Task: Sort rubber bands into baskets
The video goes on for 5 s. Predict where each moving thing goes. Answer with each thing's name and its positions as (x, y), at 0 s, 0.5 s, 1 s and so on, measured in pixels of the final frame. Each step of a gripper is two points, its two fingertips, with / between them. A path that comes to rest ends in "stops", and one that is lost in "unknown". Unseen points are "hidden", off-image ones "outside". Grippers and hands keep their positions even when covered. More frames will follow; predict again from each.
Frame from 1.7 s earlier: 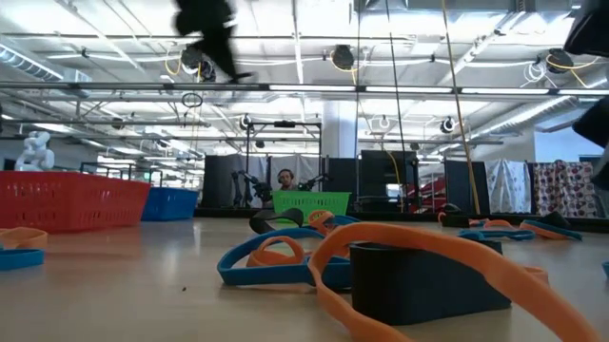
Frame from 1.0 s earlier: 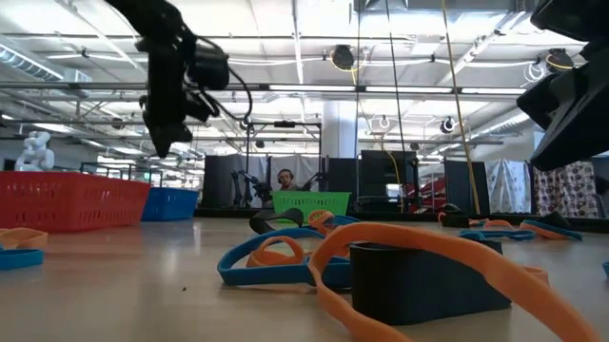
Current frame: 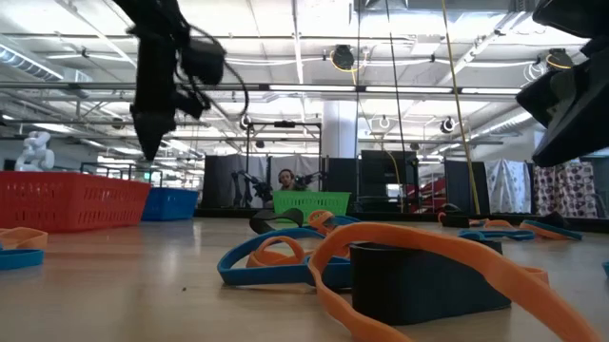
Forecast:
blue rubber band: (462, 221) (462, 221) (462, 221) (462, 221) (462, 221) (457, 214) (424, 168) (378, 82) (335, 43) (301, 39) (299, 50)
robot's left gripper: (151, 153)/(152, 159) (225, 97)/(222, 89) (225, 59)/(212, 46) (223, 54)/(210, 42) (223, 61)/(211, 51) (223, 64)/(210, 54) (221, 72)/(208, 62) (245, 86)/(234, 74) (276, 31)/(259, 13) (291, 37)/(271, 21) (291, 45)/(270, 31)
robot's right gripper: (534, 159)/(534, 159) (460, 93)/(460, 93) (462, 166)/(469, 167) (454, 183)/(465, 184) (447, 221)/(458, 221) (438, 209)/(439, 209) (426, 155)/(426, 155) (355, 62)/(355, 62) (319, 8)/(319, 8) outside (288, 9)/(288, 9)

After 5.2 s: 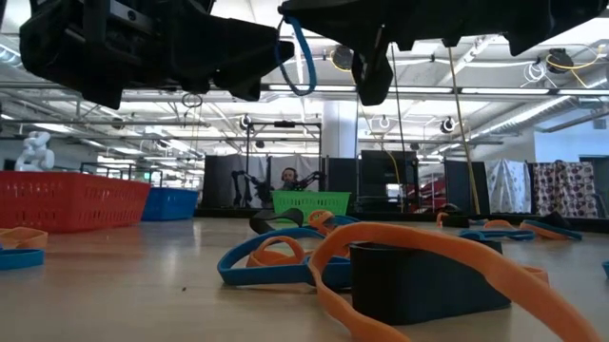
blue rubber band: (296, 55) (289, 63) (243, 100) (197, 137) (167, 161) (151, 172) hidden hidden hidden hidden hidden
robot's left gripper: (289, 44)/(272, 32) (288, 48)/(287, 47) (278, 95)/(278, 94) (210, 130)/(210, 130) (168, 154)/(168, 154) (161, 165)/(162, 166) (160, 164)/(165, 166) (166, 166)/(175, 167) (229, 92)/(223, 77) (107, 94)/(36, 57) (80, 217)/(12, 217)
robot's right gripper: (286, 14)/(287, 14) (287, 21)/(287, 23) (312, 55)/(313, 74) (330, 99)/(331, 112) (344, 123)/(342, 131) (342, 121)/(340, 128) (336, 111)/(334, 119) (335, 107)/(333, 116) (336, 106)/(334, 116) (342, 116)/(341, 126) (342, 116)/(341, 126)

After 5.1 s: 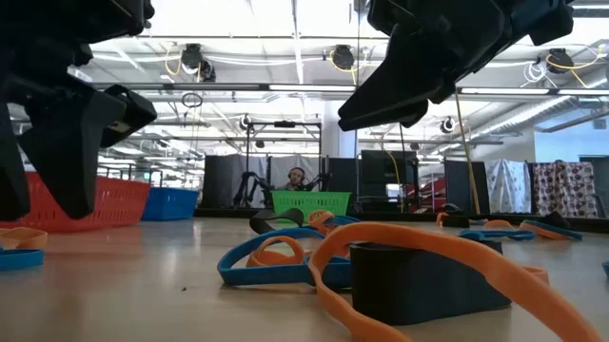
blue rubber band: (17, 258) (23, 257) (30, 198) (88, 155) (133, 121) hidden hidden hidden hidden hidden hidden
robot's left gripper: (77, 218)/(7, 218) (40, 274)/outside (58, 181)/(57, 181) (123, 79)/(122, 79) (153, 118)/(153, 118) (170, 160)/(170, 160) (157, 181)/(159, 184) (167, 168)/(171, 170) (242, 103)/(235, 96) outside outside
robot's right gripper: (342, 116)/(341, 126) (342, 117)/(341, 126) (344, 119)/(343, 128) (347, 123)/(345, 132) (337, 109)/(335, 118) (339, 112)/(336, 120) (350, 129)/(346, 134) (354, 133)/(351, 140) (467, 92)/(458, 117) outside outside

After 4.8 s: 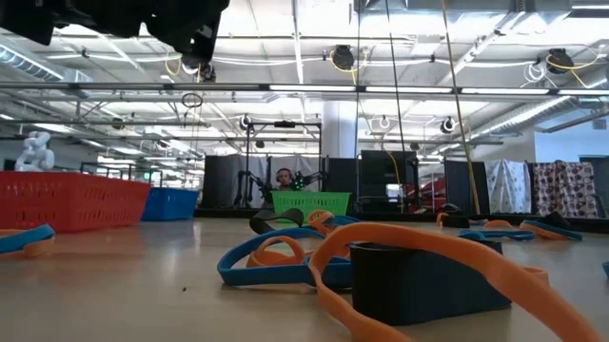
blue rubber band: hidden hidden hidden hidden hidden (474, 92) (421, 95) (397, 106) (383, 111) (263, 126) hidden
robot's left gripper: outside outside outside outside (285, 8)/outside (386, 95)/(389, 58) (387, 97)/(390, 60) (386, 101)/(388, 72) (384, 100)/(384, 100) (268, 112)/(268, 111) (175, 159)/(175, 159)
robot's right gripper: outside outside outside outside outside (450, 77)/(450, 77) (407, 89)/(407, 89) (397, 96)/(397, 96) (393, 87)/(390, 89) (422, 113)/(413, 117) (403, 129)/(394, 130)

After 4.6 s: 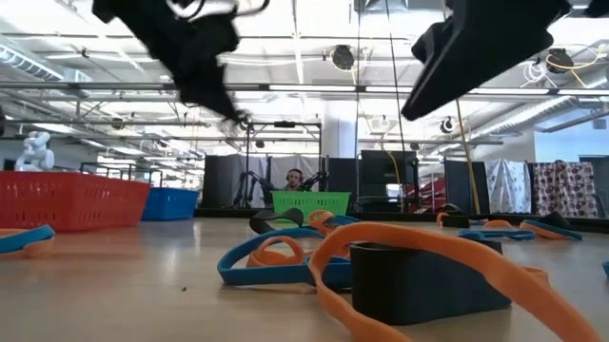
blue rubber band: (340, 222) (340, 222) (340, 222) (340, 222) (340, 222) (340, 222) (337, 223) (323, 220) (302, 214) (281, 210) (272, 176)
orange rubber band: (322, 222) (322, 222) (322, 222) (322, 222) (322, 222) (322, 222) (320, 223) (306, 222) (286, 221) (267, 219) (249, 224)
robot's left gripper: (238, 123)/(238, 123) (170, 166)/(170, 166) (157, 182)/(162, 184) (168, 171)/(173, 171) (272, 132)/(274, 128) (347, 184)/(349, 185) (356, 230)/(358, 232) (380, 191)/(380, 191) (326, 108)/(326, 108) (285, 207)/(285, 207) (290, 166)/(290, 166)
robot's right gripper: (415, 115)/(406, 120) (403, 129)/(394, 130) (404, 130)/(394, 129) (403, 130)/(393, 129) (396, 122)/(387, 123) (400, 127)/(389, 125) (402, 129)/(390, 126) (406, 133)/(393, 129) (421, 148)/(409, 145) (416, 145)/(405, 142) (411, 146)/(400, 142)

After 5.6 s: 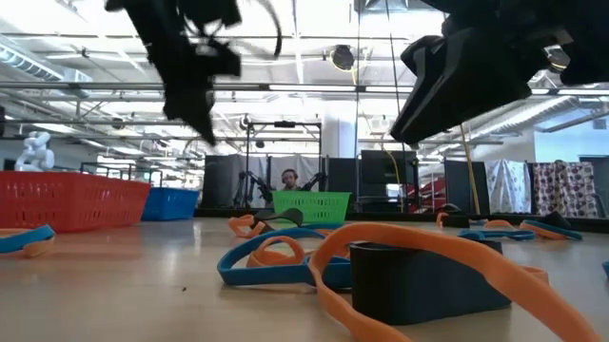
blue rubber band: (502, 235) (502, 235) (502, 235) (502, 235) (502, 235) (502, 235) (504, 235) (451, 205) (402, 160) (376, 137) (376, 142)
robot's left gripper: (214, 144)/(214, 144) (180, 162)/(180, 162) (171, 165)/(174, 167) (176, 154)/(182, 157) (249, 88)/(248, 79) (241, 24)/(231, 7) (244, 29)/(235, 12) (250, 47)/(242, 30) (314, 135)/(318, 118) (350, 119)/(355, 102) (349, 128)/(355, 112)
robot's right gripper: (404, 138)/(394, 136) (404, 138)/(394, 136) (404, 138)/(394, 136) (409, 149)/(402, 143) (468, 148)/(471, 146) (473, 208)/(473, 207) (502, 242)/(501, 241) (433, 198)/(433, 198) (363, 125)/(363, 125) (370, 134)/(370, 134) (364, 129)/(364, 129)

